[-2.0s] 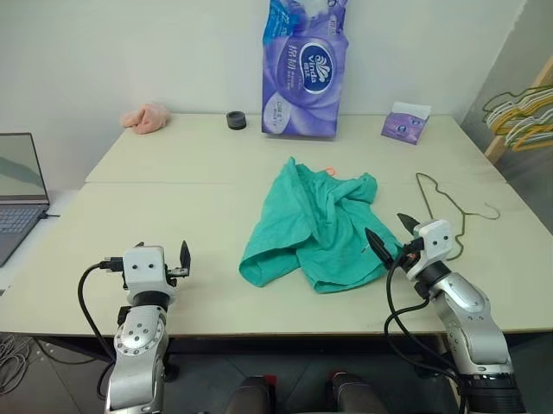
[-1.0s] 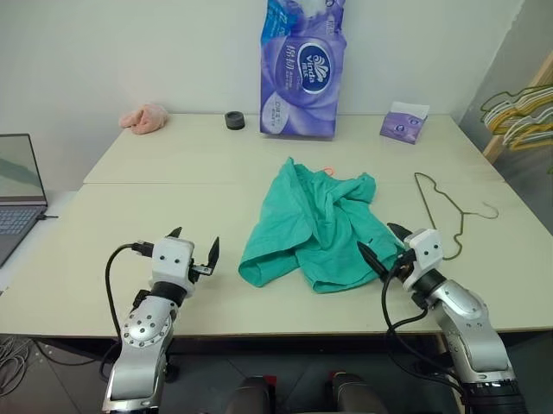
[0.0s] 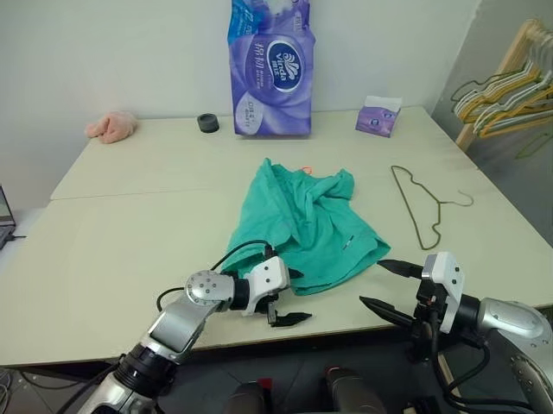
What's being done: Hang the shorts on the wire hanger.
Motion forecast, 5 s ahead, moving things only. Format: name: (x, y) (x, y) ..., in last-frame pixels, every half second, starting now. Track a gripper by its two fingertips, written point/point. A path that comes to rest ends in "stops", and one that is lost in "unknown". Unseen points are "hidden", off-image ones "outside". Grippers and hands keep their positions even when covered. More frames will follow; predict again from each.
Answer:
green shorts: (301, 230) (301, 228) (251, 223) (225, 218) (223, 218) (224, 211) (223, 205) (223, 208) (221, 204) (216, 204) (223, 191)
olive green wire hanger: (425, 204) (423, 204) (428, 205) (429, 205) (427, 204) (428, 204) (423, 203) (423, 203) (420, 201) stops
left gripper: (304, 275)/(312, 315) (299, 279)/(303, 288) (212, 247)/(217, 252) (187, 246)/(197, 264) (191, 243)/(208, 276) (231, 223)/(243, 262) (244, 193)/(258, 229) (214, 208)/(227, 236) (213, 210)/(217, 214) (198, 212)/(201, 216) (210, 189)/(213, 192)
right gripper: (359, 298)/(377, 262) (355, 298)/(372, 262) (351, 292)/(362, 253) (346, 287)/(354, 246) (334, 275)/(339, 234) (322, 277)/(325, 236) (324, 300)/(326, 255) (321, 293)/(325, 248) (308, 255)/(307, 219) (285, 222)/(283, 216) (303, 166)/(304, 161)

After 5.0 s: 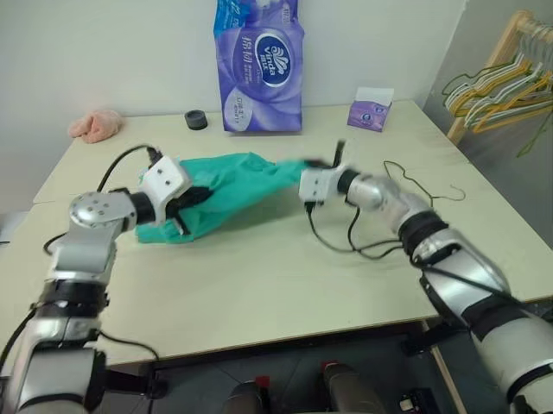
green shorts: (223, 191) (272, 189) (292, 227) (296, 233) (293, 234) (297, 232) (298, 232) (296, 233) (269, 252) (268, 266) (268, 274)
olive green wire hanger: (417, 199) (406, 195) (414, 197) (416, 198) (412, 197) (413, 197) (412, 196) (408, 195) (410, 196) (414, 197) (415, 197)
left gripper: (210, 189)/(213, 192) (223, 221)/(225, 224) (194, 332)/(197, 337) (213, 342)/(215, 348) (245, 283)/(235, 320) (270, 250)/(264, 289) (273, 235)/(272, 269) (271, 240)/(270, 265) (225, 298)/(227, 305) (220, 313)/(220, 323) (232, 301)/(220, 344)
right gripper: (303, 166)/(304, 161) (353, 164)/(352, 160) (365, 276)/(365, 273) (372, 285)/(371, 282) (371, 284)/(370, 280) (373, 287)/(372, 283) (375, 289)/(374, 286) (374, 290)/(373, 287) (360, 278)/(359, 275) (366, 304)/(363, 293) (366, 321)/(351, 275)

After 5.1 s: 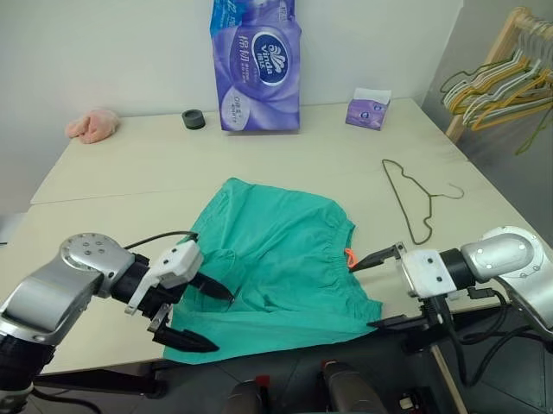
green shorts: (268, 276) (265, 277) stops
olive green wire hanger: (416, 198) (411, 196) (405, 194) (400, 192) (379, 179) (313, 198) (296, 202) (292, 205) (301, 218) (312, 229) (323, 234)
left gripper: (234, 298)/(219, 348) (260, 252)/(255, 296) (281, 217)/(283, 257) (280, 195)/(287, 232) (240, 169)/(255, 197) (236, 194)/(244, 217) (243, 220)/(247, 248) (245, 234)/(247, 238) (250, 240)/(252, 245) (256, 245)/(257, 250) (256, 230)/(259, 239)
right gripper: (366, 324)/(349, 271) (379, 277)/(373, 241) (404, 239)/(402, 225) (417, 220)/(417, 216) (398, 210)/(398, 206) (361, 207)/(360, 203) (348, 206)/(347, 203) (344, 210)/(343, 206) (343, 237)/(344, 225) (341, 264)/(343, 241) (346, 270)/(347, 257)

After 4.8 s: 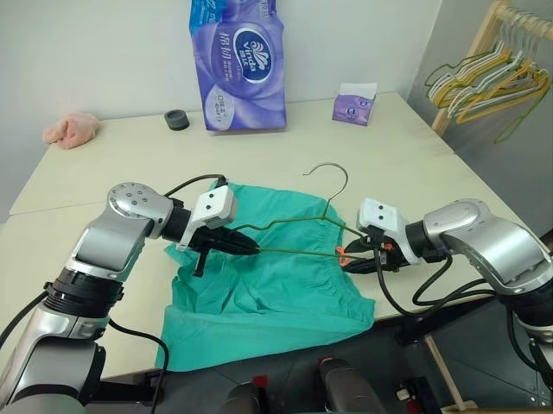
green shorts: (261, 279) (261, 279) (259, 279) (260, 279) (260, 278) (255, 276) (241, 270) (232, 265) (224, 261) (217, 257) (215, 262)
olive green wire hanger: (316, 233) (333, 234) (355, 246) (365, 253) (375, 260) (367, 259) (346, 245) (328, 230) (310, 215) (293, 206) (284, 220)
left gripper: (258, 247)/(260, 252) (251, 206)/(257, 220) (235, 193)/(242, 213) (242, 204)/(248, 224) (249, 214)/(253, 235) (253, 213)/(257, 234) (246, 191)/(255, 210) (231, 170)/(244, 192) (214, 150)/(232, 175) (207, 139)/(225, 171) (229, 166)/(231, 205)
right gripper: (341, 268)/(343, 251) (352, 274)/(353, 265) (366, 295)/(367, 292) (372, 305)/(373, 301) (378, 315)/(378, 311) (367, 309)/(368, 305) (348, 292)/(349, 288) (332, 275)/(333, 271) (318, 258)/(318, 255) (307, 248)/(307, 244) (307, 255)/(307, 251)

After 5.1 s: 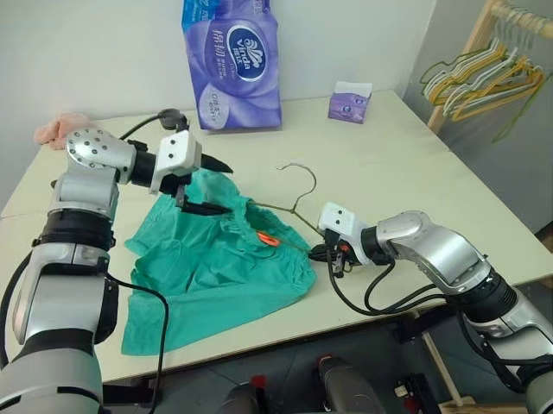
green shorts: (214, 263) (213, 267) (214, 266) (214, 266) (216, 262) (216, 261) (221, 258) (229, 253) (238, 254) (231, 256) (230, 256)
olive green wire hanger: (283, 223) (278, 228) (278, 231) (277, 234) (279, 196) (276, 190) (273, 188) (269, 185) (262, 198) (253, 192) (254, 190)
left gripper: (233, 172)/(232, 211) (241, 196)/(238, 229) (235, 203)/(238, 228) (228, 210)/(237, 228) (238, 203)/(240, 209) (237, 204)/(238, 207) (234, 203)/(234, 207) (231, 202)/(231, 205) (219, 213)/(219, 216) (212, 207)/(212, 210) (213, 205)/(213, 208)
right gripper: (308, 256)/(308, 253) (306, 257)/(307, 253) (320, 266)/(319, 248) (354, 270)/(353, 235) (344, 267)/(356, 233) (311, 266)/(331, 240) (310, 256)/(324, 240) (329, 232)/(331, 229) (360, 222)/(362, 218) (345, 227)/(352, 220) (325, 225)/(336, 215)

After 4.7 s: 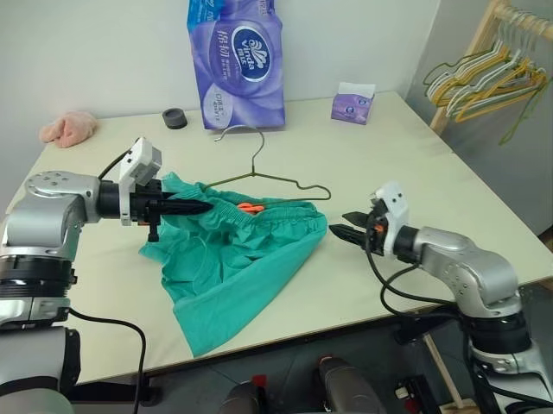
green shorts: (230, 256) (231, 256) (232, 255) (235, 255) (248, 259) (250, 262) (251, 264) (253, 266) (235, 256) (241, 257) (245, 257)
olive green wire hanger: (253, 191) (254, 190) (255, 190) (257, 190) (263, 193) (261, 201) (259, 204) (249, 214) (219, 224) (232, 224) (243, 223)
left gripper: (213, 204)/(213, 208) (214, 205)/(214, 208) (215, 205)/(215, 208) (217, 206)/(217, 209) (221, 211)/(221, 214) (217, 223)/(217, 226) (215, 227)/(215, 231) (204, 235)/(204, 238) (169, 241)/(171, 243) (182, 237)/(184, 240) (193, 234)/(195, 238)
right gripper: (328, 227)/(342, 216) (323, 223)/(332, 215) (317, 219)/(322, 214) (316, 218)/(319, 215) (332, 224)/(336, 220) (335, 224)/(337, 220) (336, 223)/(339, 219) (347, 230)/(350, 227) (373, 226)/(376, 223) (333, 240)/(339, 224) (302, 246)/(309, 224)

